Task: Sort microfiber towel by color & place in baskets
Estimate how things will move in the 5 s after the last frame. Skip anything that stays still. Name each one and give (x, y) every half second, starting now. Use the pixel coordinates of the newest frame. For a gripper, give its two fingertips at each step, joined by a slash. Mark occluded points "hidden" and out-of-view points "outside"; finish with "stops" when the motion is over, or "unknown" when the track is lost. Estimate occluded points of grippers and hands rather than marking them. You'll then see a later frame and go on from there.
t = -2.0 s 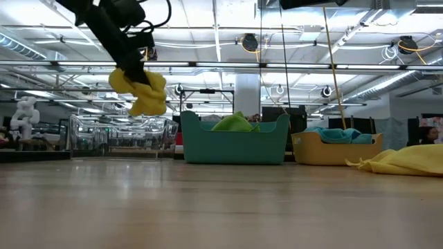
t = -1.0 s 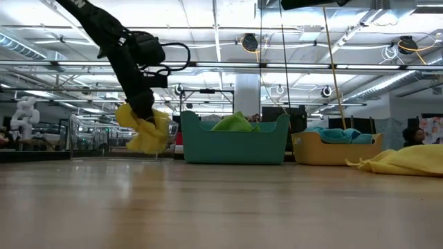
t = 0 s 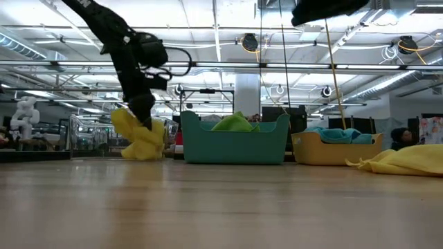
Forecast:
yellow microfiber towel: (140, 137) (134, 144) stops
yellow microfiber towel: (408, 161) (408, 161) (408, 161) (408, 161) (408, 162) (383, 148) (320, 91) hidden hidden hidden hidden
robot's left gripper: (146, 124)/(149, 129) (148, 97)/(155, 98) (191, 47)/(191, 33) (206, 37)/(206, 22) (222, 50)/(224, 38) (230, 35)/(234, 20) (238, 21)/(242, 6) outside outside outside outside
robot's right gripper: (296, 15)/(294, 23) (352, 67)/(339, 72) (419, 123)/(404, 110) (428, 171)/(413, 150) (432, 181)/(424, 172) (392, 162)/(391, 162) (301, 33)/(301, 33) outside outside outside outside

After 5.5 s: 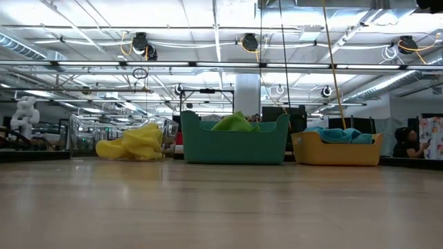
yellow microfiber towel: hidden hidden (228, 12) (172, 37) (136, 73) (121, 104) (114, 123) (108, 138) stops
robot's left gripper: outside outside outside (183, 20)/(183, 21) (141, 65)/(141, 66) (125, 96)/(125, 96) (118, 124)/(118, 124) (106, 135)/(106, 138) (107, 112)/(109, 113) (120, 133)/(120, 133) (115, 128)/(115, 129)
robot's right gripper: outside outside outside outside outside outside outside/(294, 3) outside/(285, 13) (279, 13)/(278, 23) (280, 20)/(279, 28) (279, 26)/(278, 33)

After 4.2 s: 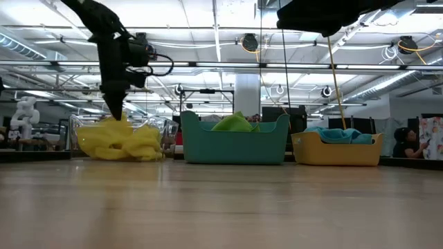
robot's left gripper: (116, 115)/(117, 116) (113, 142)/(113, 142) (119, 109)/(120, 109) (143, 45)/(143, 44) (147, 34)/(147, 34) (140, 59)/(140, 59) (127, 69)/(127, 69) (117, 76)/(117, 75) (109, 76)/(108, 76) (109, 73)/(109, 73) (104, 59)/(104, 59)
robot's right gripper: (279, 16)/(278, 25) (281, 24)/(280, 31) (277, 30)/(277, 35) (303, 6)/(302, 7) (333, 41)/(332, 41) (350, 46)/(350, 46) (364, 48)/(364, 48) (356, 60)/(356, 60) (364, 67)/(364, 67) (365, 69)/(365, 69) (384, 31)/(384, 31)

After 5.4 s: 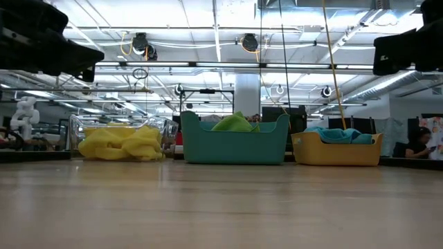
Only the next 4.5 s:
robot's right gripper: (377, 42)/(377, 42) (376, 43)/(376, 43) (373, 50)/(373, 50) (373, 51)/(373, 51) (373, 51)/(373, 51) (365, 51)/(365, 51) (356, 55)/(356, 55) (359, 59)/(359, 59) stops

